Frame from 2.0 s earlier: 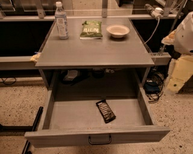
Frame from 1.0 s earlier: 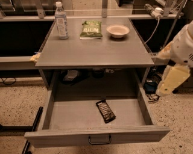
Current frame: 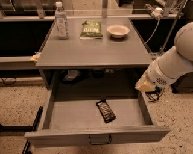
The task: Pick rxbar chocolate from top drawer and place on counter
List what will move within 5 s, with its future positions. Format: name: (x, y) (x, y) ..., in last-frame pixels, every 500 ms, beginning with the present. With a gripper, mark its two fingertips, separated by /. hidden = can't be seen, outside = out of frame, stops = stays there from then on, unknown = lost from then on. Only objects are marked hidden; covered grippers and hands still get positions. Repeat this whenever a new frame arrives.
robot gripper with yellow fingers: (136, 88)/(137, 85) (131, 95)/(132, 91) (120, 104)/(120, 100) (118, 101)/(119, 97) (111, 102)/(112, 99) (102, 105)/(103, 102) (96, 106)/(97, 103) (93, 114)/(100, 95) (93, 122)/(106, 89) (92, 122)/(106, 91) (93, 123)/(107, 93)

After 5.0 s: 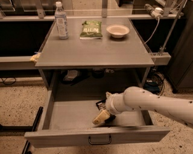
black rxbar chocolate bar: (106, 111) (106, 111) (106, 111) (105, 110) (106, 110) (110, 110) (112, 109) (111, 99) (109, 83) (105, 66) (99, 57)
robot gripper with yellow fingers: (93, 123)/(107, 93) (96, 124)/(109, 95) (98, 120)/(109, 98) (100, 115)/(107, 101) (100, 112)/(105, 103) (104, 113)/(108, 104) (107, 112)/(110, 103) (106, 102)/(109, 92) (103, 86)/(106, 77) (100, 70)/(102, 62) (94, 61)/(97, 54)

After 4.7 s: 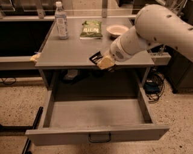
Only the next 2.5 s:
black rxbar chocolate bar: (103, 62) (97, 55) (95, 51) (94, 49) (94, 52) (94, 55)
robot gripper with yellow fingers: (98, 66)/(100, 58) (92, 58)/(95, 51) (90, 53)/(93, 47) (90, 51)/(92, 45) (89, 52)/(93, 45) (88, 54)/(94, 45)

